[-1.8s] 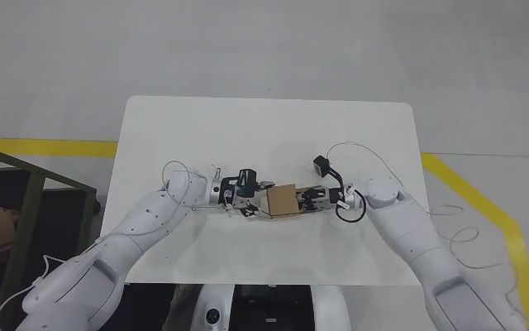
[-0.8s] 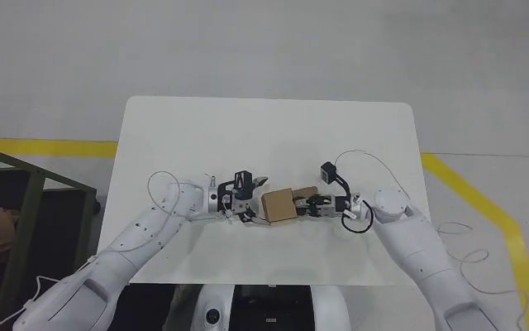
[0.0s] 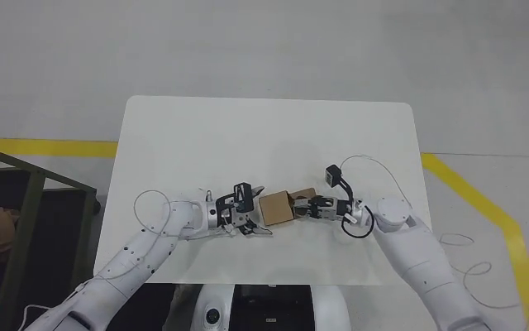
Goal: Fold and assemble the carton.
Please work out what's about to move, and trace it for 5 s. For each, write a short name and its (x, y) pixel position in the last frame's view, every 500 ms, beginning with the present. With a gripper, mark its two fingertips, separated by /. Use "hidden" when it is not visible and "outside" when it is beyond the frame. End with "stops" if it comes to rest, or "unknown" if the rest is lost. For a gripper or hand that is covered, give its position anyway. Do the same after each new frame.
brown cardboard carton: (282, 207) (283, 204) (283, 204) (283, 204) (283, 204) (284, 204) (285, 203) (284, 200) (283, 195) stops
robot's left gripper: (263, 187)/(271, 235) (257, 174)/(271, 219) (262, 176)/(266, 223) (268, 179)/(269, 226) (270, 179)/(271, 223) (271, 178)/(272, 219) (269, 180)/(271, 217) (269, 180)/(271, 211) (264, 172)/(267, 205) (267, 174)/(270, 206) (269, 176)/(272, 208)
robot's right gripper: (292, 203)/(292, 203) (293, 203)/(293, 203) (295, 202)/(295, 202) (298, 200)/(298, 200) (301, 199)/(301, 200) (314, 193)/(314, 193) (325, 193)/(325, 193) (328, 192)/(328, 192) (319, 201)/(319, 201) (304, 201)/(304, 202) (300, 199)/(300, 199)

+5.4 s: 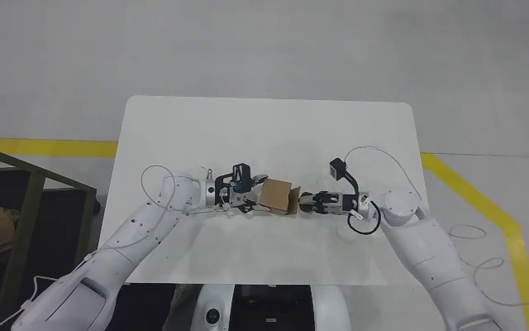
robot's left gripper: (268, 177)/(270, 211) (267, 177)/(269, 209) (267, 177)/(269, 209) (266, 177)/(269, 210) (267, 177)/(269, 210) (268, 178)/(271, 211) (267, 177)/(269, 209) (268, 178)/(270, 210) (269, 178)/(271, 211) (261, 168)/(265, 215) (231, 145)/(242, 190)
robot's right gripper: (297, 200)/(298, 200) (296, 199)/(297, 203) (294, 198)/(296, 203) (293, 198)/(295, 201) (290, 197)/(292, 200) (288, 195)/(290, 198) (291, 193)/(295, 199) (293, 196)/(293, 196) (292, 193)/(292, 193) (299, 183)/(303, 190) (323, 157)/(326, 160)

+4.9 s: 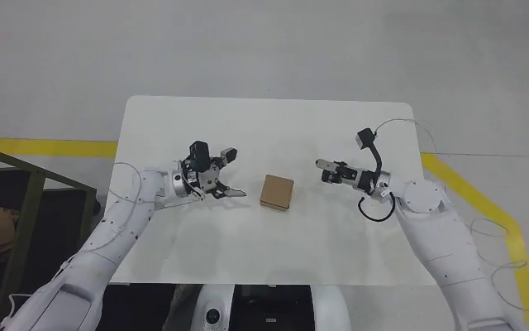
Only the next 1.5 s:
robot's left gripper: (236, 151)/(245, 196) (207, 124)/(225, 164) (179, 101)/(203, 137) (175, 98)/(200, 133)
robot's right gripper: (317, 162)/(319, 169) (338, 134)/(348, 127) (351, 117)/(364, 111) (351, 117)/(364, 111)

